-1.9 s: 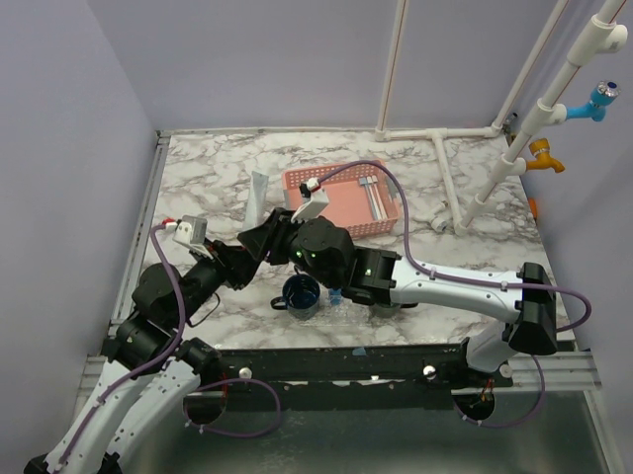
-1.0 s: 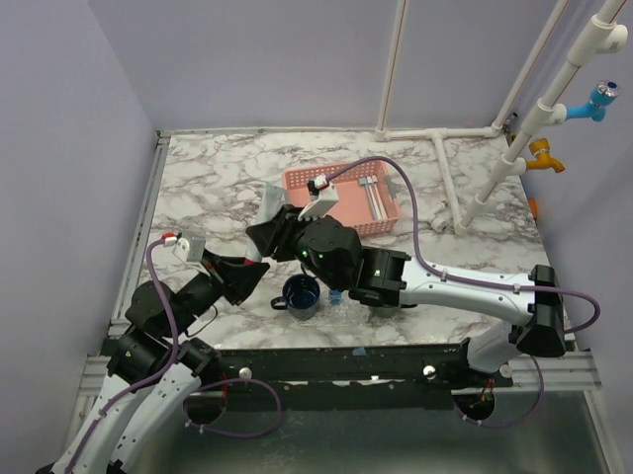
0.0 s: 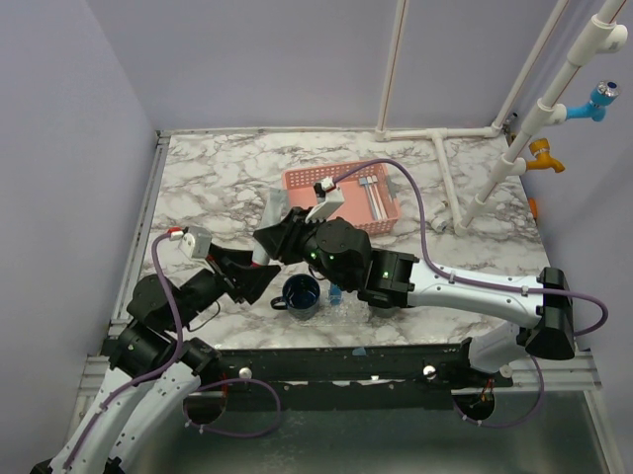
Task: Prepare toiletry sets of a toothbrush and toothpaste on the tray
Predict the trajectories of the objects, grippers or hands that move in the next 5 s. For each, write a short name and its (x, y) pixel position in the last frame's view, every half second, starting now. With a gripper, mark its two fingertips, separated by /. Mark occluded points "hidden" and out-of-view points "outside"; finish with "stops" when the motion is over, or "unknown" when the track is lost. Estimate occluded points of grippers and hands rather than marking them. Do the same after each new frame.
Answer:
white toothpaste tube with red cap: (269, 229) (270, 230) (276, 239) (286, 261) (297, 291) (299, 317) (297, 323) (296, 326) (305, 325) (323, 316) (342, 303)
robot's left gripper: (263, 252)/(279, 265) (269, 253)/(276, 258) (272, 262)/(279, 268) (280, 282)/(284, 290) (286, 314)/(286, 324) (283, 337)/(281, 347) (282, 341)/(279, 351) (282, 343)/(278, 354) (285, 325)/(281, 351) (280, 292)/(289, 319) (273, 279)/(289, 307)
robot's right gripper: (257, 231)/(263, 231) (253, 232)/(264, 231) (269, 226)/(290, 220) (305, 238)/(327, 224) (324, 276)/(338, 251) (325, 317)/(328, 289) (316, 320)/(315, 308) (312, 317)/(312, 317) (317, 317)/(317, 317) (330, 300)/(330, 300) (353, 291)/(353, 291)

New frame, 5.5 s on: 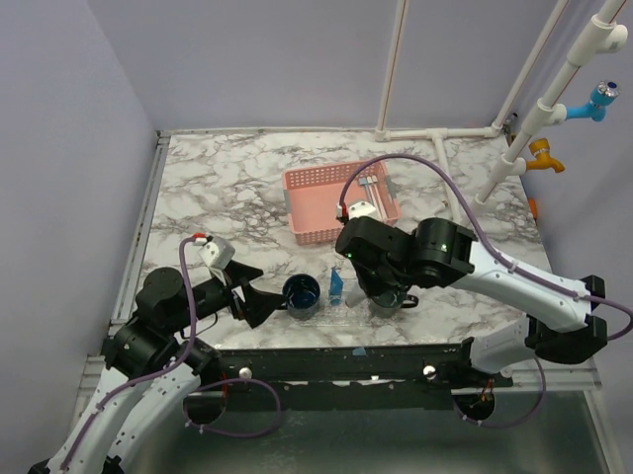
white toothpaste tube with red cap: (361, 290) (361, 273) (359, 271) (356, 278) (355, 283) stops
robot's right gripper: (365, 281)/(365, 281) (366, 264)/(366, 264) (363, 268)/(363, 268) (359, 269)/(359, 269) (359, 272)/(359, 272) (360, 275)/(360, 275) (358, 278)/(358, 278) (353, 277)/(361, 274) (349, 245)/(362, 240) (360, 211)/(374, 208) (360, 203)/(373, 200)

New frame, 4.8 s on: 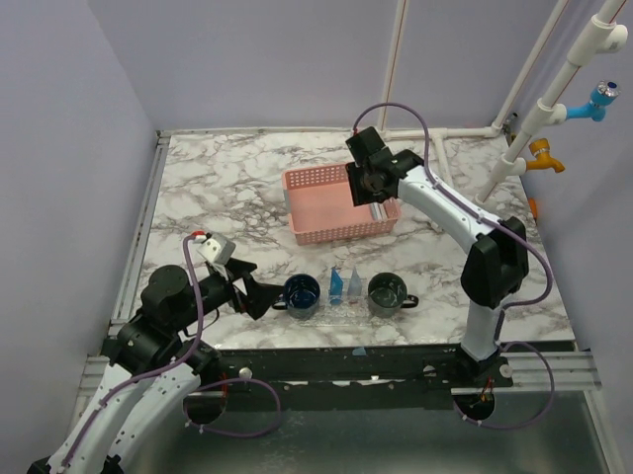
light blue toothbrush: (369, 198) (369, 198) (368, 198) (364, 197) (360, 196) (360, 192) (356, 180) (347, 167) (327, 177) (302, 198) (282, 215)
robot's left gripper: (258, 265)/(284, 286) (258, 265)/(284, 285) (258, 264)/(285, 284) (258, 264)/(285, 284) (258, 264)/(285, 284) (258, 264)/(285, 284) (258, 264)/(285, 284) (263, 257)/(288, 277) (280, 252)/(299, 272) (289, 248)/(301, 271) (293, 247)/(299, 268)
robot's right gripper: (359, 202)/(372, 199) (360, 200)/(372, 198) (361, 209)/(374, 207) (361, 211)/(371, 209) (365, 210)/(365, 210) (363, 210)/(363, 210) (362, 186)/(362, 186) (346, 174)/(347, 174) (323, 188)/(323, 188) (296, 211)/(296, 211) (278, 228)/(278, 228)

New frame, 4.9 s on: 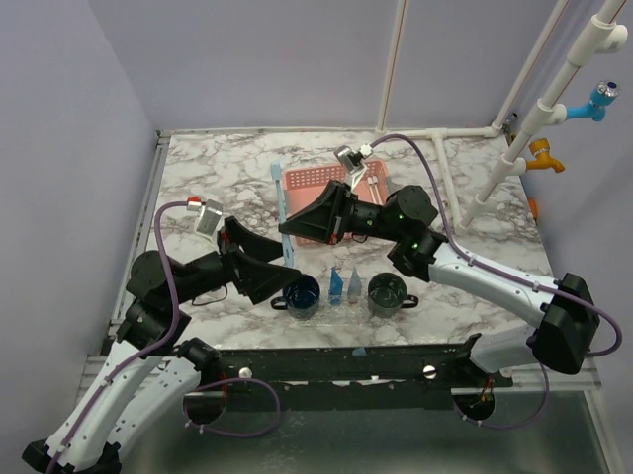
light blue toothbrush: (283, 214) (279, 218) (277, 224) (274, 229) (275, 237) (279, 250) (275, 258) stops
robot's left gripper: (292, 246)/(300, 268) (295, 256)/(297, 264) (295, 261)/(295, 262) (286, 263)/(286, 264) (278, 273)/(279, 274) (271, 288)/(272, 289) (262, 294)/(263, 295) stops
robot's right gripper: (279, 226)/(279, 226) (275, 231)/(275, 231) (275, 235)/(275, 233) (281, 242)/(283, 233) (292, 239)/(301, 226) (302, 241)/(315, 228) (293, 237)/(311, 228) (285, 239)/(301, 233) (279, 238)/(290, 234) (280, 233)/(284, 233) (280, 235)/(283, 235)

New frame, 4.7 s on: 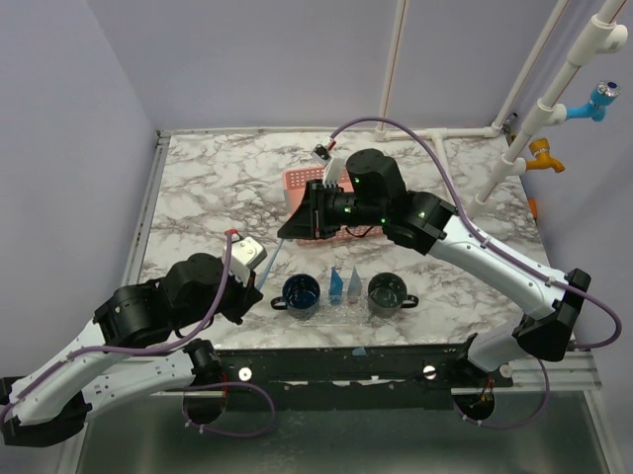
light blue toothbrush: (274, 256) (277, 256) (301, 274) (322, 297) (344, 303) (363, 301) (374, 302) hidden hidden hidden (374, 316)
robot's left gripper: (261, 294)/(261, 295) (255, 288)/(268, 300) (272, 281)/(289, 300) (280, 271)/(299, 294) (277, 269)/(299, 295) stops
robot's right gripper: (280, 234)/(283, 233) (282, 237)/(284, 236) (304, 248)/(306, 246) (330, 269)/(333, 267) (341, 299)/(344, 296) (357, 286)/(361, 284) (366, 286)/(370, 284) (368, 290)/(372, 288) stops

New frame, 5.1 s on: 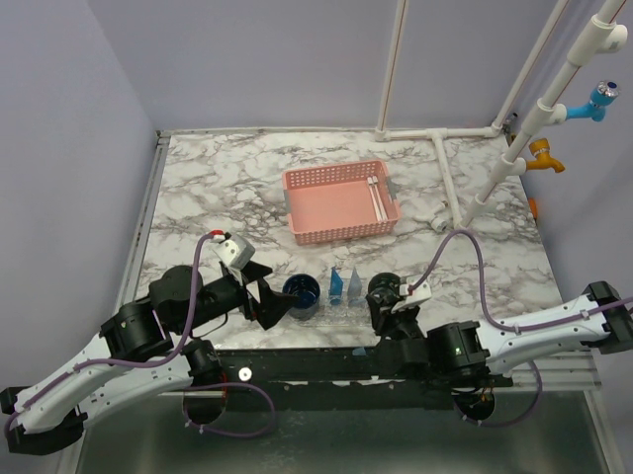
light blue toothbrush: (374, 316) (370, 315) (359, 311) stops
robot's left gripper: (273, 270)/(299, 297) (273, 270)/(298, 297) (273, 270)/(299, 297) (273, 269)/(299, 296) (277, 269)/(302, 295) (279, 267)/(305, 295) (277, 262)/(305, 290) (276, 257)/(304, 282) stops
robot's right gripper: (371, 293)/(374, 292) (371, 293)/(375, 292) (373, 293)/(384, 292) (374, 286)/(387, 285) (373, 264)/(388, 262) (362, 218)/(376, 217) (361, 193)/(374, 193) (363, 197)/(376, 197) (361, 202)/(375, 200) (361, 207)/(379, 205) (358, 210)/(376, 208)

